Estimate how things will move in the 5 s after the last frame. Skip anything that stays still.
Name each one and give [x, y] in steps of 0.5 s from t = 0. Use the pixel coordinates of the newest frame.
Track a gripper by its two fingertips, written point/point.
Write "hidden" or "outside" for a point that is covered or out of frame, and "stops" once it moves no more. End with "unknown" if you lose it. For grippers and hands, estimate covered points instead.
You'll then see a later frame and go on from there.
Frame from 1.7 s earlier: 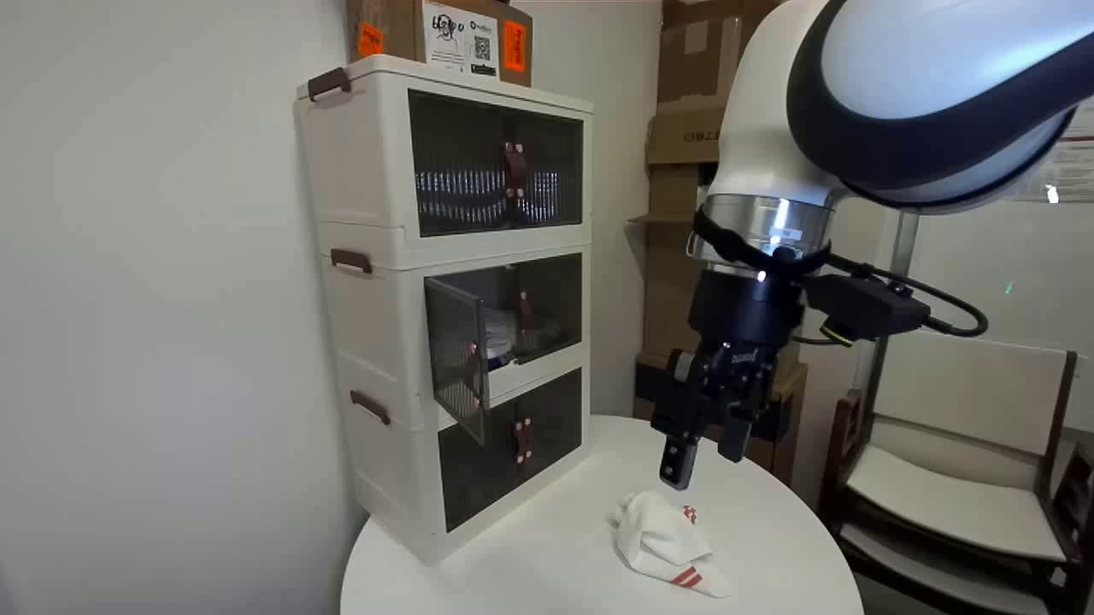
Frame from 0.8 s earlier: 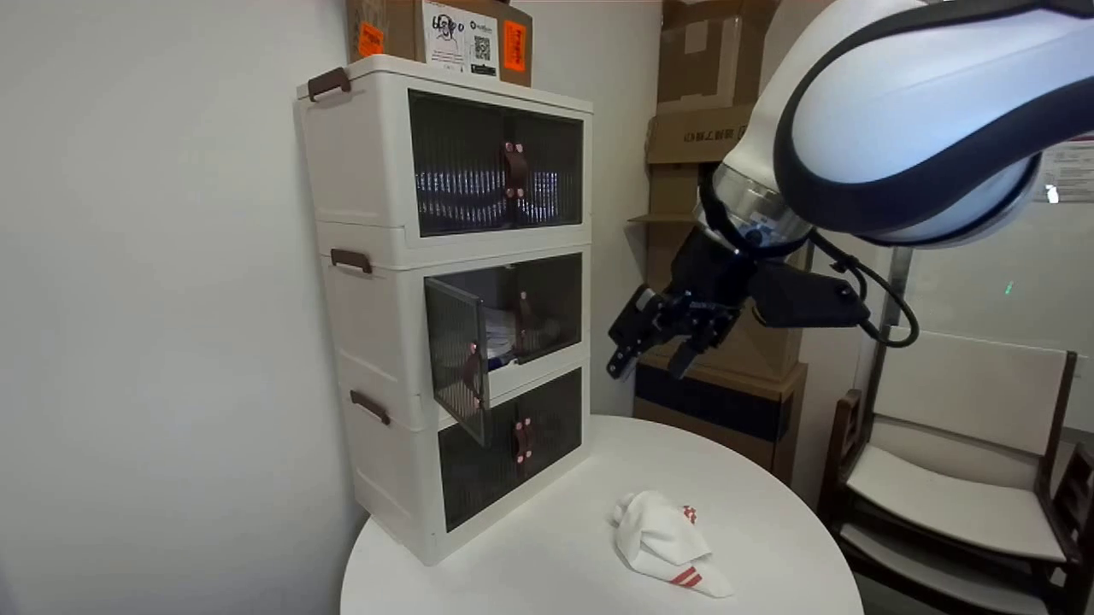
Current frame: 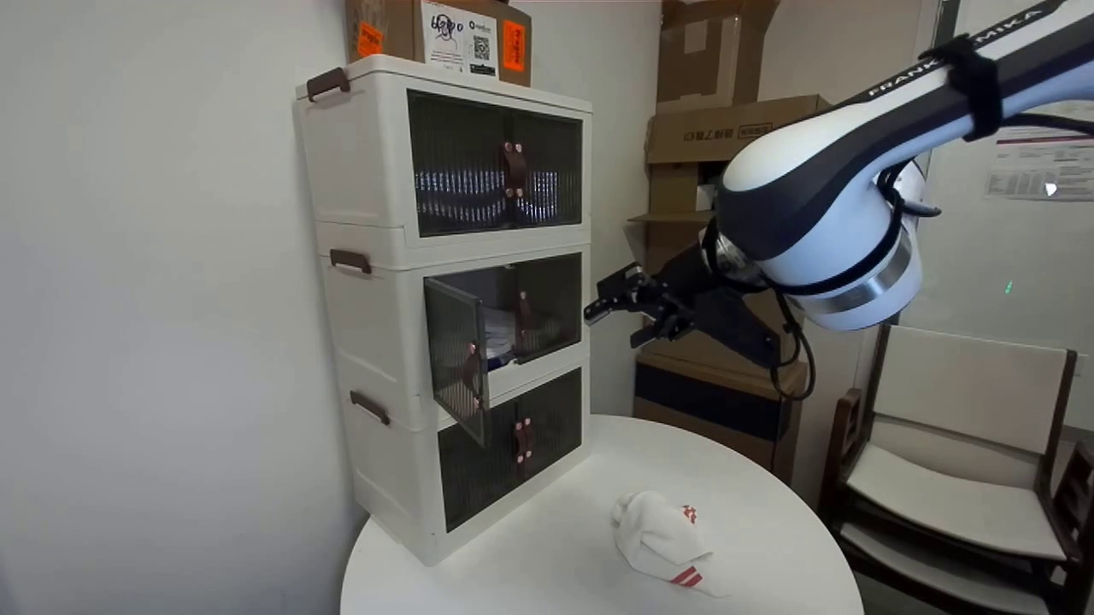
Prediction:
gripper: [628, 340]/[585, 318] [631, 352]/[594, 326] [632, 354]/[595, 328] [633, 362]/[598, 341] [563, 351]/[525, 334] [529, 346]/[488, 334] [518, 360]/[477, 350] [504, 357]/[465, 345] stops

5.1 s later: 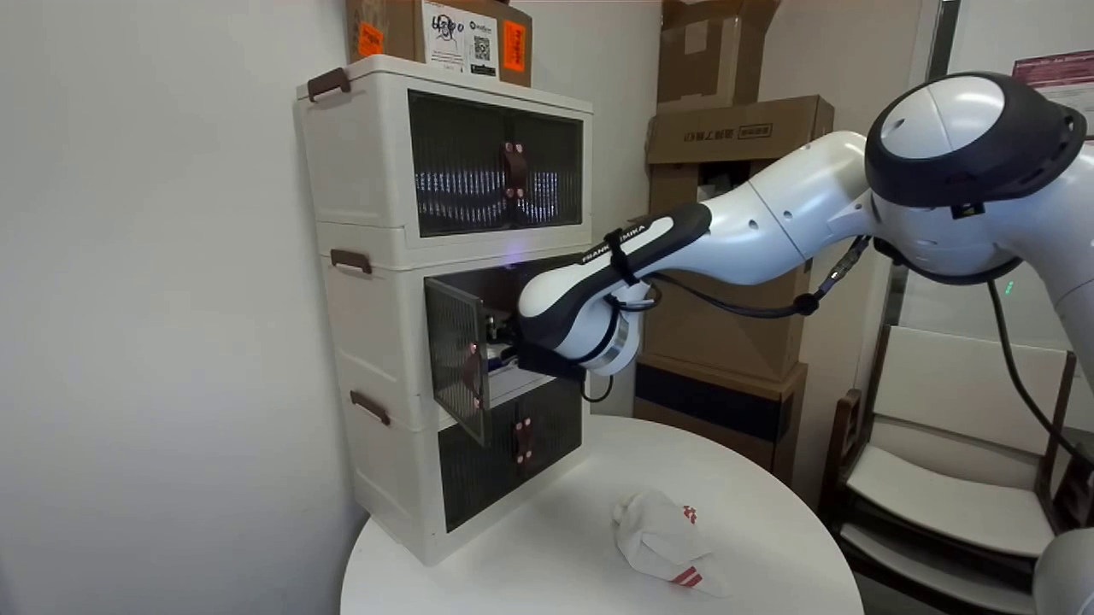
gripper: [499, 356]/[462, 347] [500, 357]/[463, 348] [511, 359]/[474, 352] [501, 353]/[464, 346] [502, 347]/[465, 341] [527, 352]/[492, 349] [523, 356]/[488, 354] [503, 353]/[468, 354] [491, 343]/[456, 347] [494, 335]/[459, 344] [475, 341]/[437, 353]

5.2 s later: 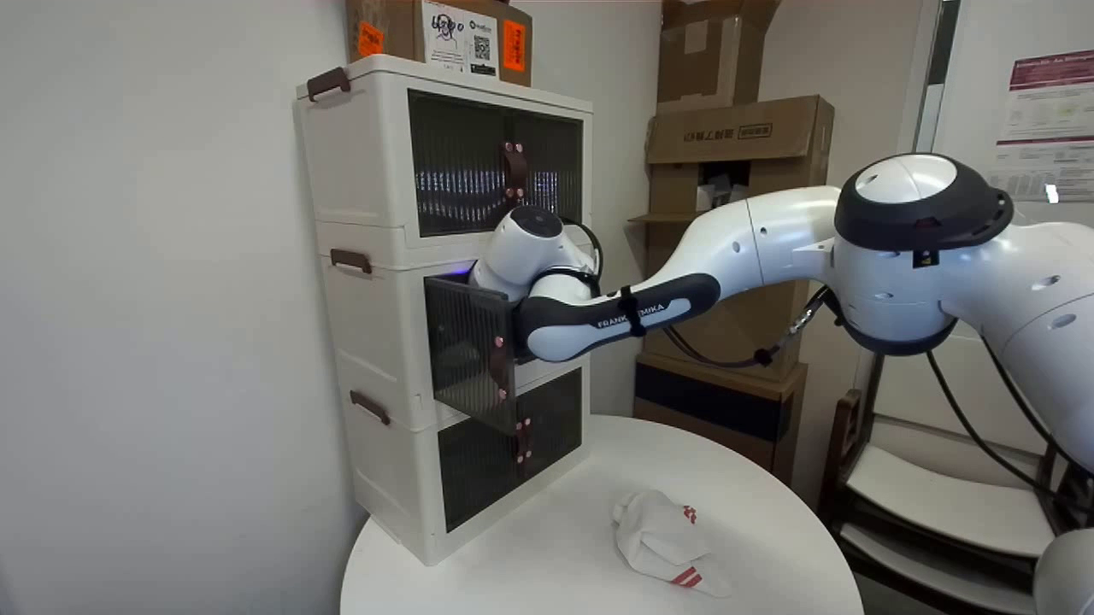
gripper: [473, 345]/[434, 357] [471, 350]/[431, 361] [471, 350]/[431, 360] [472, 350]/[432, 360] [480, 352]/[438, 361] [480, 347]/[440, 356] [470, 355]/[446, 359] [452, 357]/[451, 357] [449, 323]/[448, 323] [477, 301]/[473, 301] [481, 308]/[461, 307]

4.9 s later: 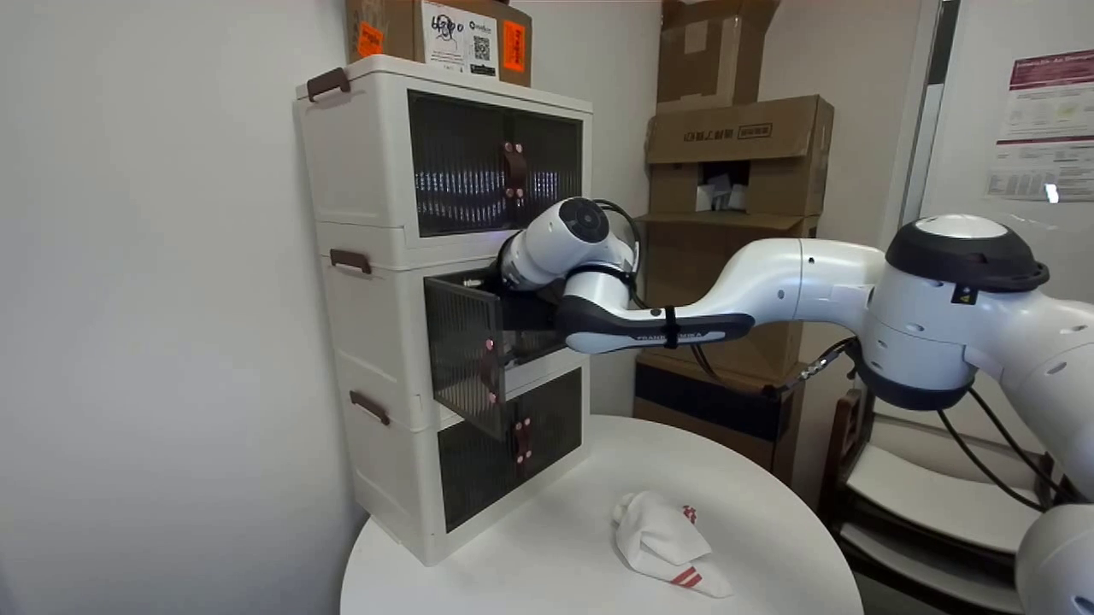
gripper: [481, 304]/[466, 303] [476, 328]/[439, 328] [473, 339]/[433, 341] [467, 340]/[448, 341] [461, 335]/[426, 334] [446, 346]/[419, 341] [431, 349]/[428, 348] [429, 333]/[428, 333] [470, 306]/[470, 306] [489, 305]/[488, 305] [471, 340]/[470, 340]

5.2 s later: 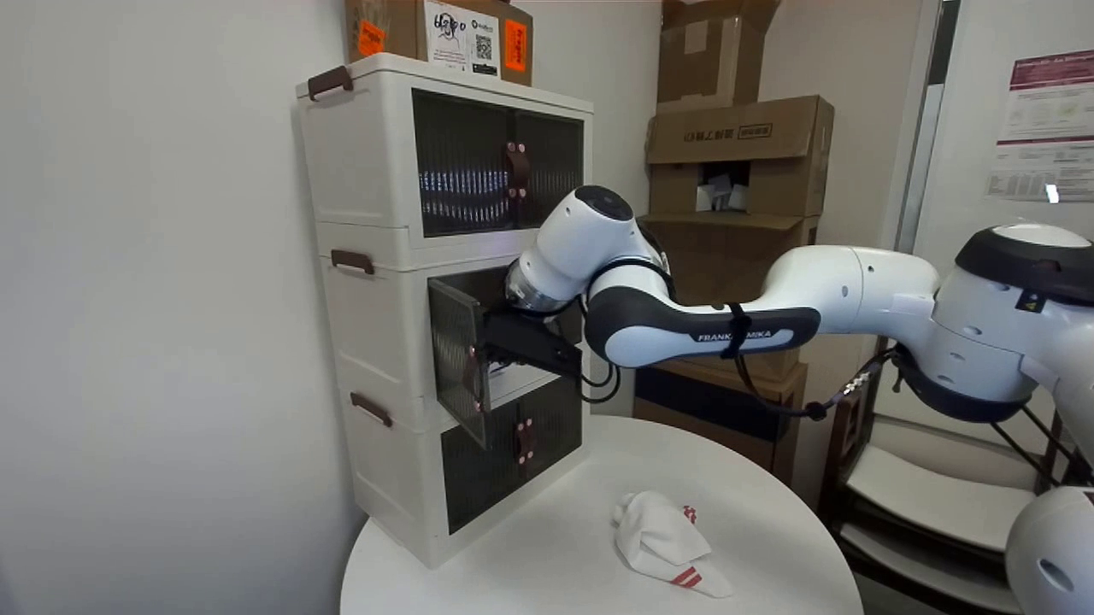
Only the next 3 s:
white towel with blue stripes: [487, 345] [507, 347] [571, 325] [597, 344] [682, 395] [690, 446] [705, 508]
gripper: [472, 368]/[472, 367] [516, 318]/[516, 318] [540, 205]/[539, 205] [614, 207]/[614, 207] [679, 287]/[678, 287] [693, 339]/[693, 339] [692, 391]/[664, 383]

